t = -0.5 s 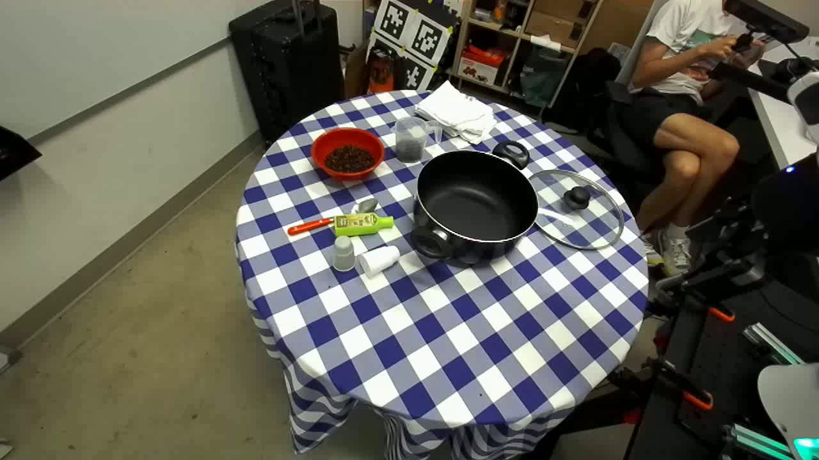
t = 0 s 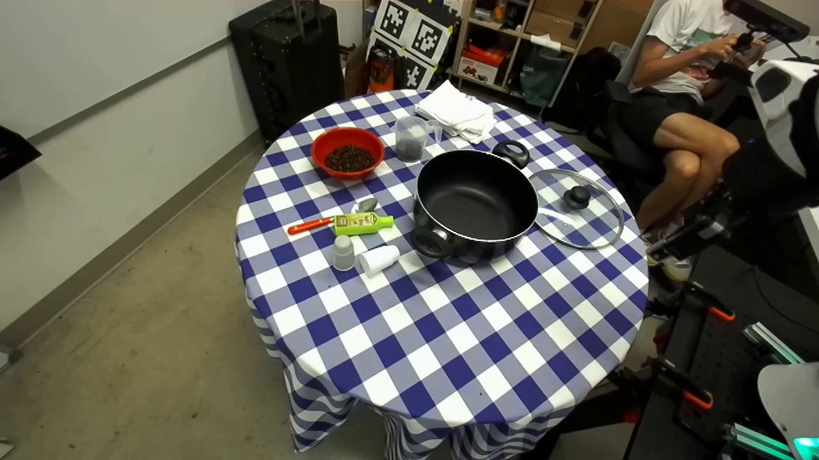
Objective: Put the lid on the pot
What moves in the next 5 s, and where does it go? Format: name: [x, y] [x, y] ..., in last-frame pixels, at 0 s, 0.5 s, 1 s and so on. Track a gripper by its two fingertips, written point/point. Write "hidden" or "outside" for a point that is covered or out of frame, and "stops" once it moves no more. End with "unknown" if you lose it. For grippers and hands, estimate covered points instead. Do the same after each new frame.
glass lid with black knob: [576, 210] [576, 210] [576, 210] [576, 210] [576, 210] [576, 210] [575, 209] [584, 199] [604, 180] [624, 161] [615, 136]
gripper: [683, 217]/[652, 254] [674, 199]/[636, 214] [648, 189]/[611, 190] [621, 185]/[585, 184] [610, 182]/[574, 178] [599, 192]/[564, 190] [592, 199]/[564, 198] [586, 197]/[567, 196] [591, 197]/[572, 196] [639, 157]/[618, 157] [641, 112]/[618, 115]

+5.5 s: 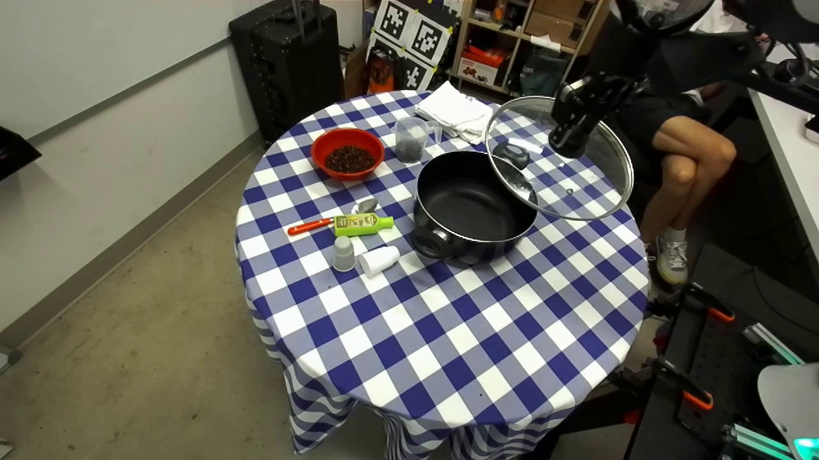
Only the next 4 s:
glass lid with black knob: [559, 158] [522, 176] [493, 179] [480, 181] [479, 183] [479, 185] [479, 187] stops
gripper: [581, 133]/[558, 140] [540, 154]/[518, 159] [510, 157]/[487, 162] [493, 160]/[471, 164] [495, 165]/[474, 167] [495, 168]/[474, 170] stops

